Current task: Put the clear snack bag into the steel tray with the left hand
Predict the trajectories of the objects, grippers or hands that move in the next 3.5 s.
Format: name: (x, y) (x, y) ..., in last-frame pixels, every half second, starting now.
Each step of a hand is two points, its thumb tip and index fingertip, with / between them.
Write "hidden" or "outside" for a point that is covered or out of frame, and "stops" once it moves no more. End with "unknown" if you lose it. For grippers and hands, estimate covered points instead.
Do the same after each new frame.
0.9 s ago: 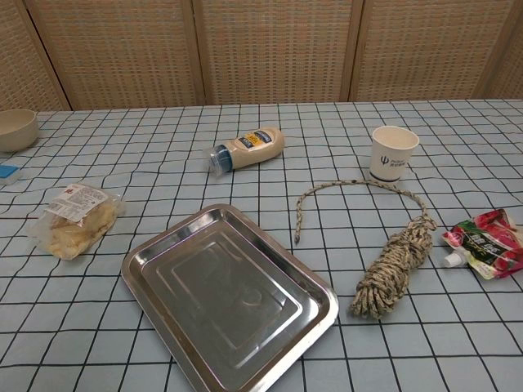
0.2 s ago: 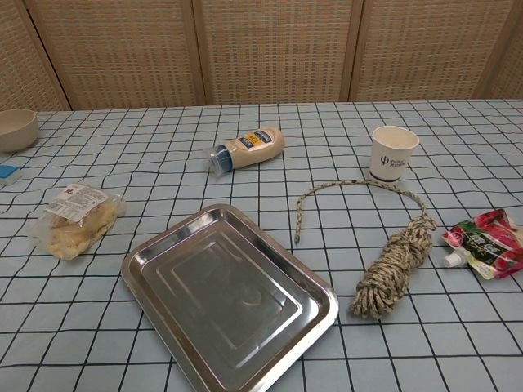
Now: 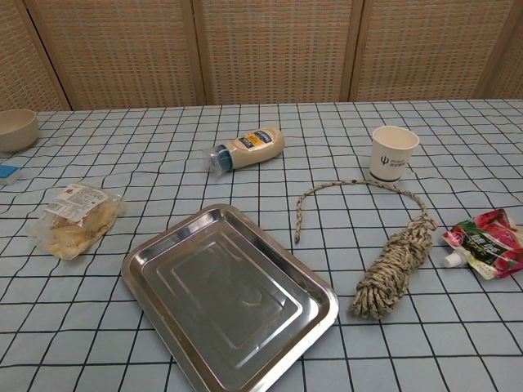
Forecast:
clear snack bag: (78, 220) (78, 220) (79, 220) (69, 212) (144, 189) (200, 257) (204, 278) (204, 278)
left robot hand: outside (11, 227)/(67, 152) (47, 252)/(99, 184) (50, 228)/(86, 178) (118, 211)/(160, 149) (154, 265)/(205, 189) (96, 237)/(147, 140) outside

